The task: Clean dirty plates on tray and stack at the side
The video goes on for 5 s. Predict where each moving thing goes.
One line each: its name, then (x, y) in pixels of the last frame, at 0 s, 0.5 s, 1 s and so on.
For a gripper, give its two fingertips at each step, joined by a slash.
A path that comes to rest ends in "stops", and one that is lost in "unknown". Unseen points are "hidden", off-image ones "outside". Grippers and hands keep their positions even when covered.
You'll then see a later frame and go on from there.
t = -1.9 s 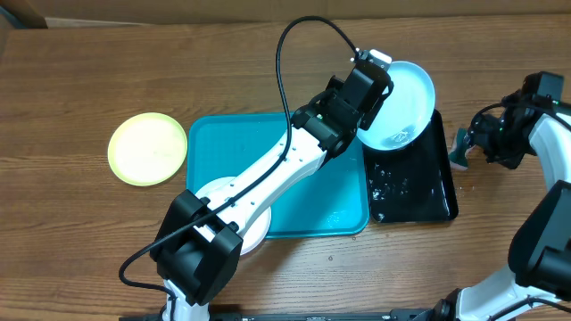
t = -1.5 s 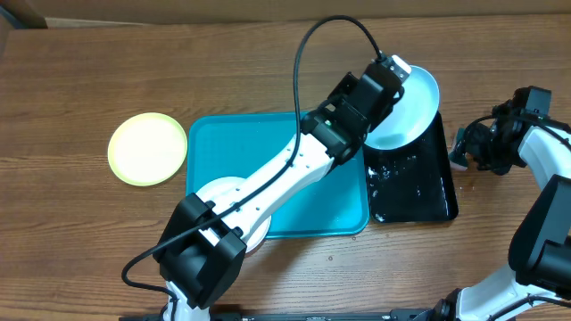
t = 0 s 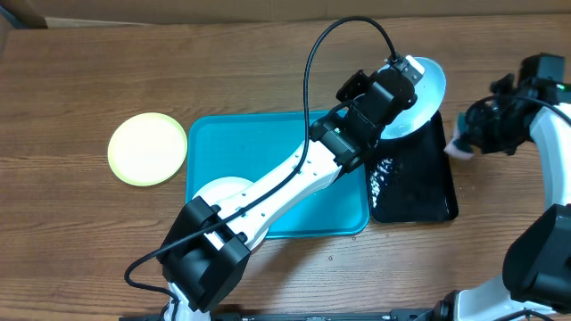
light blue plate: (409, 98) (406, 62) (411, 51) (409, 64) (402, 98) (350, 99) (214, 92) (138, 117) (139, 142) (141, 156) (143, 152)
green and pink sponge: (460, 139) (421, 167) (414, 180) stops
robot's left gripper: (373, 76)/(373, 76) (369, 50)/(369, 50) (384, 43)/(384, 43) (385, 41)/(385, 41) (370, 86)/(370, 86) (310, 79)/(310, 79) (152, 107)/(152, 107) (99, 138)/(99, 138) (104, 167)/(120, 151) (124, 161)/(142, 144) (184, 151)/(201, 140)
robot's right gripper: (461, 142)/(461, 142) (423, 169)/(423, 169) (416, 183)/(416, 183) (416, 183)/(416, 183) (415, 183)/(417, 184) (413, 182)/(419, 183) (409, 180)/(423, 184) (402, 178)/(429, 186) (404, 177)/(427, 184) (397, 175)/(434, 186) (398, 174)/(424, 182)

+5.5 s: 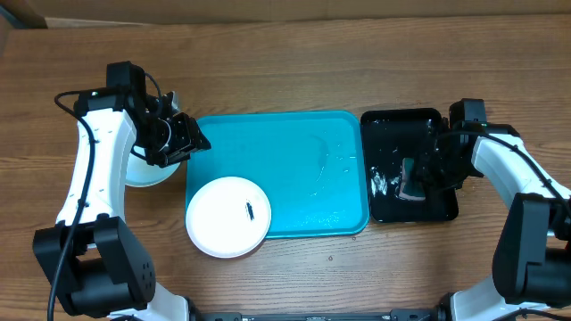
white plate: (228, 217) (228, 217) (228, 217) (228, 217) (228, 217) (228, 217) (228, 217) (228, 217) (228, 217) (233, 207) (245, 182)
green and pink sponge: (412, 179) (414, 176) (418, 147) stops
robot's left gripper: (190, 155)/(208, 145) (189, 156)/(209, 146) (188, 160)/(211, 148) (194, 164)/(218, 152) (199, 179)/(224, 170) (196, 187)/(225, 180) (190, 220)/(216, 210) (161, 221)/(185, 207) (181, 236)/(198, 225) (193, 240)/(193, 239) (204, 196)/(205, 196)
robot's right gripper: (413, 178)/(419, 180) (417, 174)/(417, 174) (422, 147)/(422, 147) (401, 148)/(421, 150) (403, 138)/(445, 141) stops

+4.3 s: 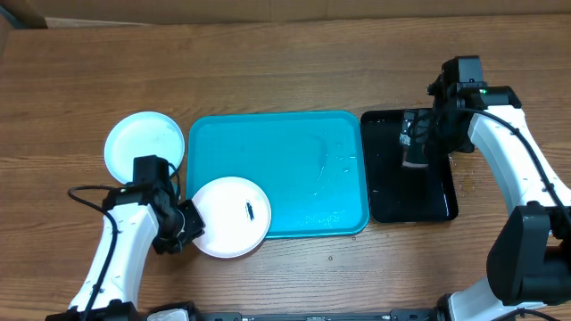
white plate: (228, 217) (240, 192) (259, 175) (277, 174) (277, 174) (277, 174) (278, 173) (281, 170) (280, 167) stops
robot's left gripper: (186, 239)/(197, 232) (200, 215)/(200, 215) (229, 186)/(229, 186) (233, 190)/(247, 183) (211, 141)/(230, 138) (234, 163)/(244, 161) (237, 170)/(244, 169) (240, 174)/(240, 174) stops
robot's right gripper: (403, 139)/(446, 143) (403, 139)/(446, 143) (403, 139)/(446, 143) (403, 139)/(446, 143) (403, 139)/(446, 143) (403, 139)/(446, 143) (403, 139)/(446, 143) (403, 139)/(446, 143) (403, 139)/(446, 143) (403, 139)/(446, 143) (395, 131)/(433, 135)

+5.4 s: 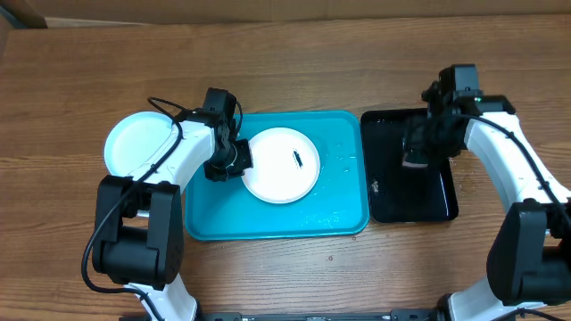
green and pink sponge: (415, 149) (413, 150) (411, 150) (412, 160) (411, 163) (410, 160) (412, 156) (413, 151) (409, 162) (395, 150) (303, 139)
robot's right gripper: (404, 145)/(428, 148) (402, 146)/(427, 147) (410, 148)/(413, 148) (411, 161)/(412, 161) (409, 165)/(410, 165) (410, 160)/(410, 160) (411, 164)/(411, 164) (411, 147)/(412, 147) (408, 165)/(408, 165) (408, 138)/(408, 138) (303, 134)/(303, 134)

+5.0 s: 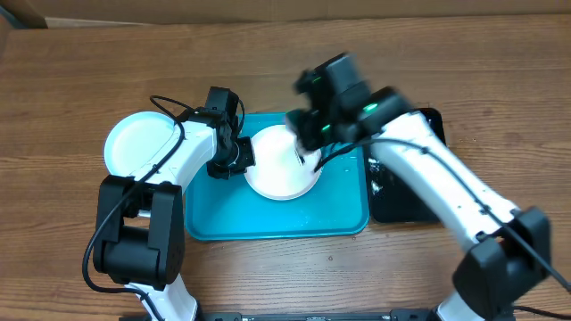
green and pink sponge: (303, 139) (293, 150) (294, 150) (298, 151) (301, 152) (296, 150) (287, 145) (277, 140) (283, 139) (277, 152) (275, 161)
robot's right gripper: (303, 134)/(303, 134) (295, 152)/(295, 152) (299, 151)/(302, 149) (299, 150)/(304, 148) (304, 148)/(313, 144) (306, 149)/(306, 149) (290, 154)/(290, 154) (285, 132)/(285, 132) (294, 130)/(294, 130) (282, 149)/(282, 149) (274, 162)/(274, 162)

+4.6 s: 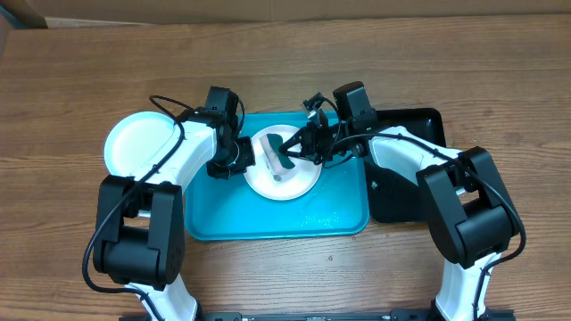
white plate: (283, 162) (283, 162) (283, 162) (283, 162) (283, 162) (283, 161) (285, 160) (286, 160) (290, 161) (299, 149) (309, 128)
green and pink sponge: (276, 155) (274, 162) (273, 170) (287, 151) (335, 142) (388, 152) (408, 162) stops
robot's left gripper: (242, 169)/(243, 169) (242, 169)/(243, 169) (242, 169)/(243, 169) (242, 169)/(243, 169) (242, 170)/(243, 170) (243, 167)/(243, 167) (243, 166)/(244, 166) (242, 167)/(251, 164) (254, 169)/(254, 169) (259, 153)/(259, 153) (269, 132)/(269, 132)
robot's right gripper: (281, 151)/(281, 151) (271, 166)/(271, 166) (274, 173)/(274, 173) (297, 147)/(297, 147) (330, 136)/(330, 136) (411, 145)/(411, 145) (413, 160)/(416, 160) (415, 132)/(450, 139) (495, 125)/(537, 150) (502, 127)/(544, 154) (502, 127)/(544, 154)

